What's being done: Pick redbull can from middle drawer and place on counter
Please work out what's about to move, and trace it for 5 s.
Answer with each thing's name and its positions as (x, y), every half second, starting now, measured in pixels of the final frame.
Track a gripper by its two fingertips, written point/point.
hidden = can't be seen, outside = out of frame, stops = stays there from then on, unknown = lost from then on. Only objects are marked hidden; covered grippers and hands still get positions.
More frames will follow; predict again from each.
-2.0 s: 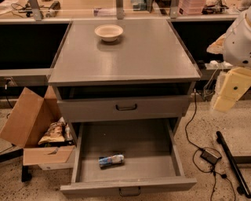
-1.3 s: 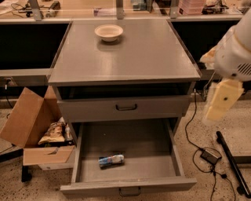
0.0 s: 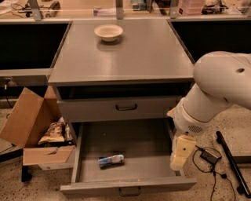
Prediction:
blue and silver Red Bull can: (111, 161) (111, 161) (111, 161) (111, 161) (111, 161) (111, 161) (111, 161) (111, 161) (109, 163) (112, 157) (114, 152)
robot gripper with yellow fingers: (175, 168)/(167, 114) (165, 168)/(158, 117) (150, 168)/(143, 123) (141, 168)/(133, 127) (136, 170)/(131, 130) (128, 168)/(125, 133) (120, 171)/(120, 138) (117, 171)/(116, 144) (113, 169)/(114, 157) (116, 163)/(116, 151) (118, 158)/(118, 145)

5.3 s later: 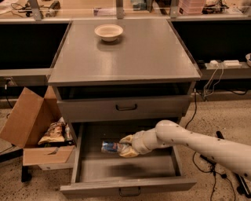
blue and silver Red Bull can: (116, 148) (121, 148) (126, 147) (130, 145) (130, 138) (130, 131) (132, 122) (135, 117) (142, 100) (155, 81) (165, 66)
robot gripper with yellow fingers: (120, 155)/(120, 141) (125, 155)/(125, 142) (129, 154)/(131, 143) (133, 152)/(134, 141) (134, 145)/(134, 133) (135, 138)/(134, 125) (137, 131)/(136, 115) (140, 125)/(139, 109) (147, 110)/(147, 94) (160, 91)/(160, 76) (171, 76)/(173, 60)

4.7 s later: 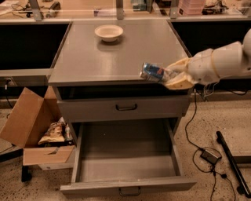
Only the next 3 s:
blue and silver Red Bull can: (160, 75) (165, 61) (163, 53) (158, 47) (152, 38) (149, 46) (147, 53)
robot gripper with yellow fingers: (164, 84)/(165, 69) (171, 72)/(174, 56) (167, 64)/(171, 49) (161, 57)/(166, 44) (155, 48)/(162, 37) (151, 51)/(159, 40) (147, 55)/(156, 44)

